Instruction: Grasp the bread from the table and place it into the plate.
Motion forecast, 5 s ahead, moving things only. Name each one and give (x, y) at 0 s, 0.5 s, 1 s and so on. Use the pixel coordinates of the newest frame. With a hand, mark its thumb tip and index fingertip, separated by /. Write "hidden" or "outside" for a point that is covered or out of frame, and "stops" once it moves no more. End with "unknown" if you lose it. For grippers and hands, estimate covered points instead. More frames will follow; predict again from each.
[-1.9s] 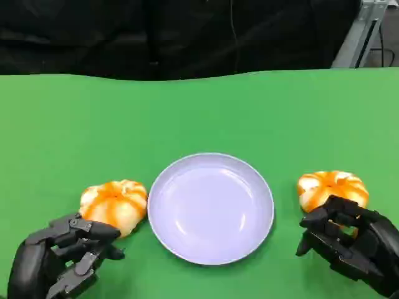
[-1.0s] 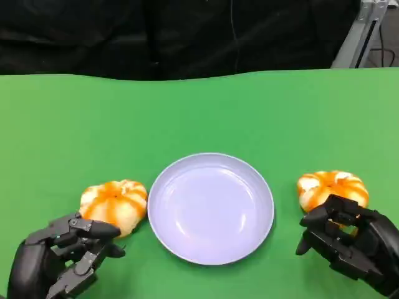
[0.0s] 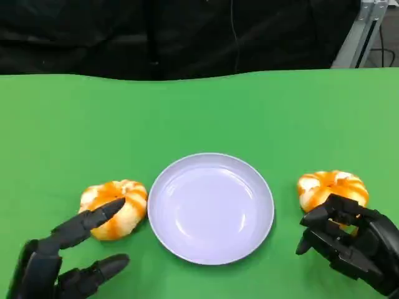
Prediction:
left: (129, 258)/(125, 199) (124, 263)/(120, 200) (122, 263)/(117, 192) (122, 261)/(115, 186) (125, 260)/(117, 188) (124, 255)/(117, 186) (124, 249)/(118, 183) (123, 244)/(121, 182) (122, 242)/(125, 184) (121, 239)/(129, 186) (122, 234)/(132, 191)

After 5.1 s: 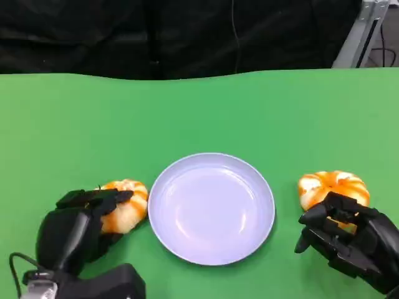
orange-striped round bread: (115, 207) (113, 206) (105, 197) (113, 186) (141, 179) (177, 177) (206, 185) (218, 197) (216, 204) (212, 209) (209, 214)
left: (123, 233)/(133, 193) (123, 231)/(128, 196) (115, 225)/(118, 189) (120, 218)/(128, 180) (146, 211)/(156, 174) (177, 208)/(191, 173) (202, 214)/(219, 179) (212, 225)/(233, 189) (212, 227)/(229, 182) (210, 228)/(219, 167) (207, 230)/(208, 154)
right: (296, 252)/(299, 221) (297, 253)/(300, 222) (295, 254)/(298, 223) (295, 255)/(297, 224) (294, 254)/(297, 223) (292, 254)/(295, 223) (290, 253)/(293, 223) stops

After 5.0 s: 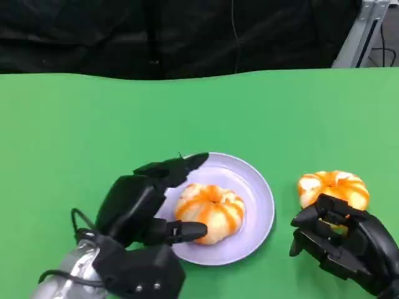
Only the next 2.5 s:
left: (207, 230)/(208, 154) (180, 214)/(173, 137) (147, 212)/(136, 140) (119, 229)/(107, 161) (123, 239)/(112, 177) (127, 248)/(118, 194)

